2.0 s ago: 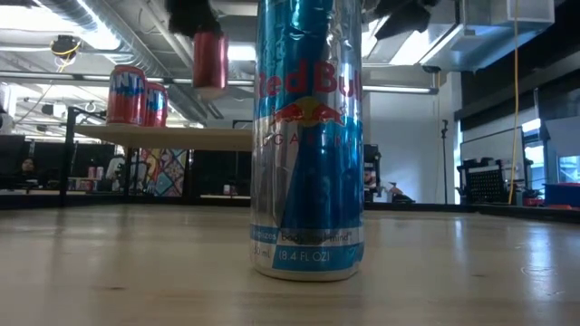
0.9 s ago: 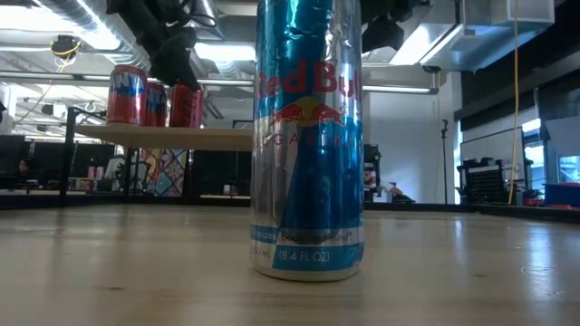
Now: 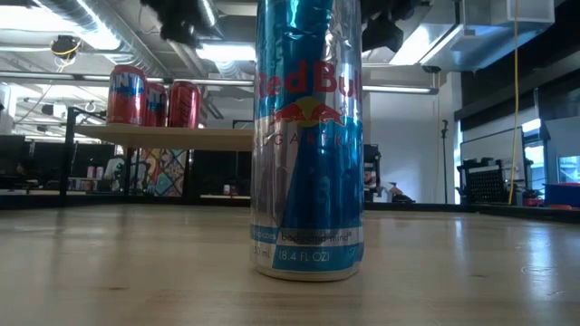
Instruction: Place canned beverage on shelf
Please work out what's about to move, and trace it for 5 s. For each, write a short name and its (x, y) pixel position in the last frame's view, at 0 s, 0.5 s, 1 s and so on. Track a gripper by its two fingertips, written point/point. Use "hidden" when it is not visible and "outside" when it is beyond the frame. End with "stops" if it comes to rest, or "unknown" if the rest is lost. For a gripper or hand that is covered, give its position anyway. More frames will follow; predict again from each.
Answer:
robot's left gripper: (204, 51)/(211, 39) (238, 3)/outside outside outside outside outside outside outside outside outside outside
robot's right gripper: (348, 23)/(350, 50) (400, 8)/(390, 42) outside/(449, 25) outside/(450, 19) outside/(442, 22) outside/(439, 23) outside/(437, 24) outside/(434, 21) outside/(433, 20) outside/(432, 20) outside/(434, 22)

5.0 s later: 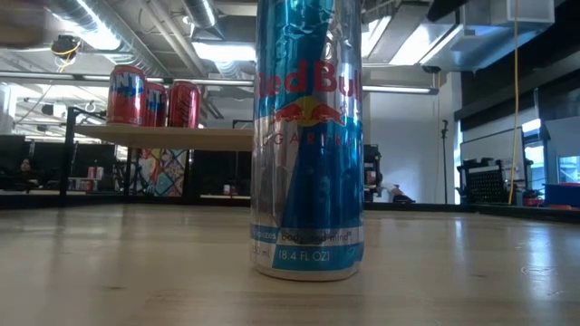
red Coca-Cola can: (11, 7) (199, 18) (196, 28) (198, 18) (199, 14) (202, 14) (201, 16) (198, 18) (176, 61) (171, 88) (171, 94)
robot's left gripper: outside (179, 5)/outside (188, 32)/(198, 14) (183, 18)/outside (183, 12)/outside (188, 11)/outside (192, 13)/outside (196, 15)/outside (177, 45)/(184, 36) (172, 81)/(180, 75) (172, 86)/(181, 80)
robot's right gripper: outside/(434, 22) (446, 22)/(428, 43) (408, 61)/(406, 75) outside/(309, 10) (246, 7)/(246, 8) (233, 29)/(234, 32) (226, 38)/(226, 40) (220, 42)/(221, 44) (249, 30)/(249, 31) (252, 36)/(253, 37) (252, 36)/(253, 37)

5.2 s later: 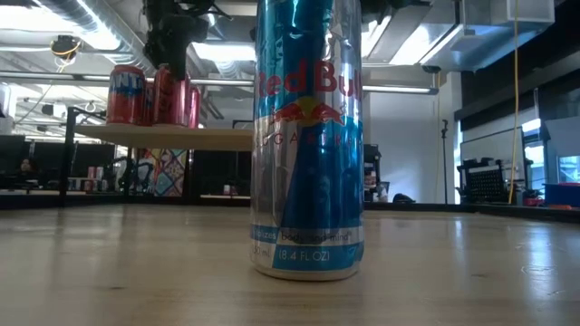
robot's left gripper: (172, 86)/(181, 80) (188, 48)/(200, 37) (244, 4)/outside (243, 16)/outside (244, 14)/outside (243, 14)/outside (243, 14)/outside (243, 14)/outside (236, 3)/outside outside outside
robot's right gripper: (252, 36)/(253, 37) (261, 40)/(262, 41) (329, 79)/(331, 81) (324, 121)/(336, 125) (316, 130)/(326, 137) (308, 146)/(318, 151) (310, 155)/(321, 158) (306, 163)/(315, 165) (317, 113)/(323, 117) (282, 57)/(289, 63) (237, 70)/(246, 76)

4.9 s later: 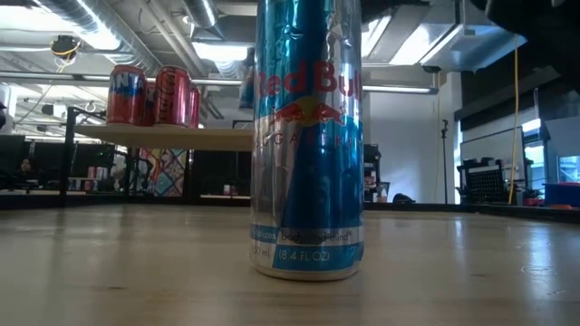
blue and silver Red Bull can: (255, 79) (223, 101) (220, 103) stops
robot's right gripper: (245, 63)/(253, 70) (215, 83)/(224, 89) (212, 84)/(222, 90) (210, 80)/(223, 88) (207, 78)/(218, 84) (210, 80)/(221, 85) (209, 77)/(221, 83) (209, 78)/(221, 85) (206, 75)/(223, 84) (240, 35)/(254, 46) outside

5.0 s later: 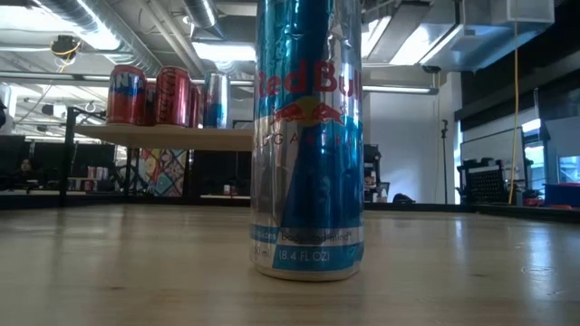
blue and silver Red Bull can: (308, 132) (308, 132) (308, 132) (308, 132) (309, 131) (312, 130) (263, 29) (237, 8) (250, 35) (222, 55) (208, 87)
robot's left gripper: outside outside outside (195, 51)/outside (225, 103)/(258, 61) (228, 91)/(259, 43) outside outside outside outside outside
robot's right gripper: outside outside/(367, 6) outside/(404, 21) outside/(376, 67) (350, 7)/(303, 91) (292, 34)/(277, 77) outside outside (244, 4)/(254, 18) (209, 32)/(221, 43) (195, 68)/(208, 77)

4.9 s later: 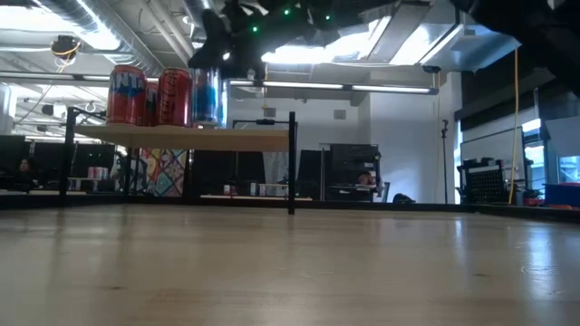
robot's left gripper: outside outside outside outside outside outside outside outside outside (57, 18)/outside (29, 37)/(46, 9)
robot's right gripper: (195, 65)/(208, 74) (199, 72)/(212, 81) (198, 73)/(212, 82) (195, 72)/(215, 83) (197, 65)/(217, 77) (214, 18)/(232, 35) outside/(275, 5) outside/(314, 10) outside/(352, 25) (355, 8)/(351, 28) (359, 11)/(354, 31)

